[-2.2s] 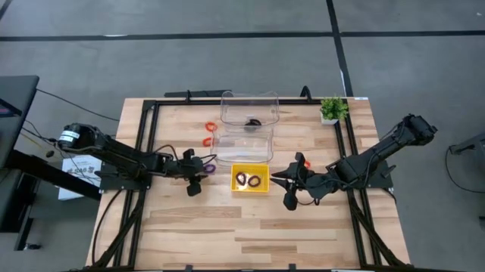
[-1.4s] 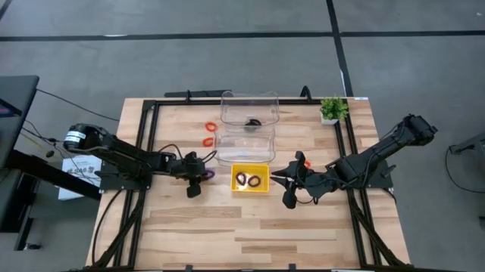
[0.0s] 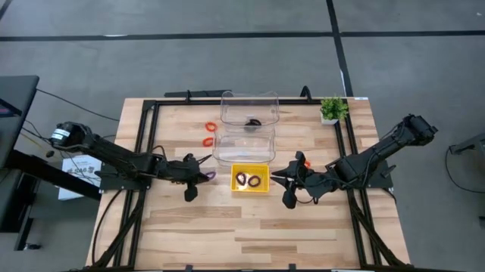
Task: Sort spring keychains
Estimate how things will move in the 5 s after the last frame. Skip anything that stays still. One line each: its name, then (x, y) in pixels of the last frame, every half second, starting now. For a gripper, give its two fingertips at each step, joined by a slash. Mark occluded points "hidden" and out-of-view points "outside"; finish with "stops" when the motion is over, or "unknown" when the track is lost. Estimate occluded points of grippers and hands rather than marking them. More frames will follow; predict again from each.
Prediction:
purple spring keychain: (210, 175) (217, 172) (228, 170) (238, 175) (239, 174) (240, 179) (242, 186) stops
robot's left gripper: (209, 179)/(209, 180) (216, 173)/(216, 174) (227, 172)/(227, 173) (236, 179)/(236, 180) (237, 177)/(237, 178) (239, 181)/(239, 182) (241, 174)/(241, 178) (241, 174)/(241, 178) (235, 161)/(235, 166) (215, 151)/(216, 155) (206, 133)/(208, 137)
robot's right gripper: (271, 177)/(272, 174) (271, 177)/(272, 174) (271, 175)/(272, 172) (272, 181)/(273, 178) (273, 181)/(274, 178) (274, 183)/(275, 180) (275, 183)/(276, 180) (286, 176)/(288, 174) (302, 164)/(304, 163) (305, 162)/(308, 161) (301, 162)/(303, 161)

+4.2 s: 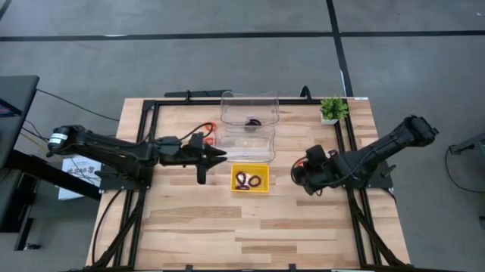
robot's left gripper: (227, 154)/(228, 158) (209, 142)/(211, 146) (204, 129)/(206, 133) (204, 128)/(206, 132) (203, 125)/(205, 129) stops
robot's right gripper: (304, 162)/(306, 161) (301, 161)/(303, 160) (300, 162)/(303, 162) (297, 166)/(301, 165) (294, 169)/(302, 166) (295, 170)/(303, 166) (294, 171)/(299, 168) (297, 170)/(298, 170) (295, 170)/(295, 170) (295, 167)/(295, 167) (296, 159)/(296, 159)

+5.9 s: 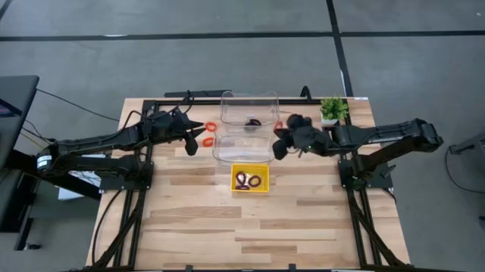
red spring keychain: (278, 126) (250, 138) (245, 151) (242, 158) stops
robot's left gripper: (204, 124)/(206, 128) (208, 129)/(210, 133) (210, 131)/(212, 135) (208, 128)/(210, 132) (202, 132)/(204, 135) (199, 142)/(201, 144) (202, 140)/(204, 143) (204, 141)/(206, 144) (200, 143)/(203, 146) (198, 146)/(200, 148) (196, 144)/(196, 145)
robot's right gripper: (276, 131)/(276, 131) (248, 141)/(249, 140) (246, 146)/(249, 144) (246, 145)/(249, 141) (252, 136)/(255, 132) stops

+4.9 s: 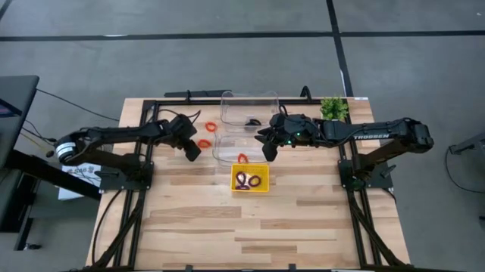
red spring keychain: (204, 144) (204, 144) (204, 144) (205, 144) (205, 143) (205, 144) (205, 147) (199, 156) stops
robot's left gripper: (195, 145)/(196, 146) (197, 142)/(197, 143) (199, 143)/(201, 145) (199, 144)/(202, 147) (198, 144)/(200, 146) (197, 143)/(200, 145) (198, 147)/(199, 148) (198, 145)/(198, 145) (199, 145)/(199, 145) (198, 148)/(200, 149) (192, 154)/(194, 157)

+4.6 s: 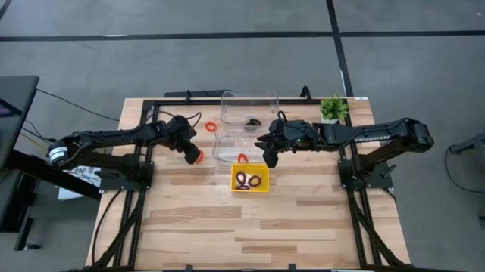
red spring keychain: (199, 156) (199, 156) (199, 156) (200, 156) (201, 156) (201, 152) (205, 142) (215, 134) (227, 128) (240, 123) (247, 117)
robot's left gripper: (198, 149)/(199, 151) (192, 154)/(195, 157) (194, 152)/(197, 155) (197, 154)/(200, 157) (198, 155)/(199, 156) (201, 150)/(201, 150) (204, 136)/(204, 136) (211, 130)/(211, 130) (229, 127)/(229, 127) (241, 118)/(241, 119) (249, 110)/(249, 111)
robot's right gripper: (255, 144)/(257, 140) (255, 143)/(257, 139) (255, 142)/(258, 138) (255, 142)/(258, 138) (255, 142)/(258, 138) (255, 142)/(258, 138) (256, 142)/(258, 138) (257, 143)/(259, 139) (261, 142)/(263, 138) (276, 133)/(279, 128) (282, 129)/(284, 124)

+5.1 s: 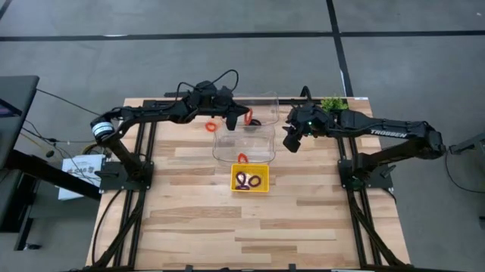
red spring keychain: (248, 116) (245, 123) (242, 130) (241, 137) (245, 147) (249, 156) stops
robot's left gripper: (249, 110)/(249, 111) (247, 116)/(247, 116) (244, 126)/(244, 127) (242, 130)/(242, 131) (241, 129)/(242, 133) (220, 103)/(222, 108) (195, 103)/(198, 106) (203, 122)/(206, 123) stops
robot's right gripper: (283, 127)/(285, 123) (283, 126)/(286, 121) (281, 128)/(284, 124) (279, 136)/(282, 132) (279, 137)/(282, 133) (280, 138)/(283, 134) (280, 141)/(283, 137) stops

